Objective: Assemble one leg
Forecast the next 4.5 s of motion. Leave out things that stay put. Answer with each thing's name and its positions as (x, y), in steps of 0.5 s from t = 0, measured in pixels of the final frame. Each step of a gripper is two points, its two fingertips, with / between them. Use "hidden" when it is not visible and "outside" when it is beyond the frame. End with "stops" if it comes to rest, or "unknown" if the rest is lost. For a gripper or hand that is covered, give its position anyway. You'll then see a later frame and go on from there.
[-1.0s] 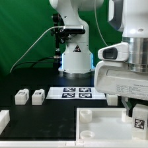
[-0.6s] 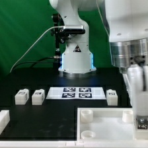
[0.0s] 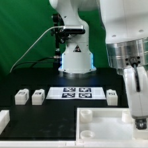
gripper: (138, 113)/(140, 125) (120, 116)/(143, 124) (123, 118)/outside (131, 118)/(146, 117) (133, 116)/(145, 120) (133, 116)/(145, 120) (135, 113)/(140, 120) (139, 112)/(136, 117) (142, 107)/(142, 118) (139, 104)/outside

